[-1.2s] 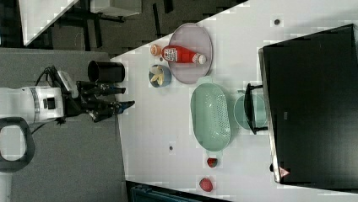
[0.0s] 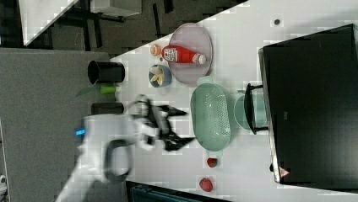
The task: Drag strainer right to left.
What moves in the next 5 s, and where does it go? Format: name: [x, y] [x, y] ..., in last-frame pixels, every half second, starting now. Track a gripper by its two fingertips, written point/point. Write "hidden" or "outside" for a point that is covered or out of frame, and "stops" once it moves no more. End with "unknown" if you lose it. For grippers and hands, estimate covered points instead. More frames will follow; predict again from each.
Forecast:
green oval strainer: [211, 117] [211, 117] [211, 117] [206, 119] [198, 121] [186, 122] [173, 124] [163, 123] [156, 122] [151, 122] [149, 121]
robot gripper: [187, 113]/[196, 138] [213, 114]/[217, 136] [209, 107]/[214, 128] [203, 107]/[207, 128] [196, 111]/[199, 132] [184, 113]/[187, 133] [171, 114]/[174, 134] [164, 113]/[165, 132] [158, 113]/[158, 131] [153, 113]/[153, 130] [136, 106]/[138, 125]

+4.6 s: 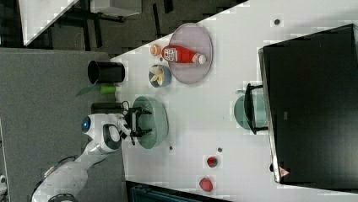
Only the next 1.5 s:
robot gripper: [152, 113]/[152, 130] [133, 105]/[136, 125] [115, 96]/[120, 119] [104, 92]/[111, 116]

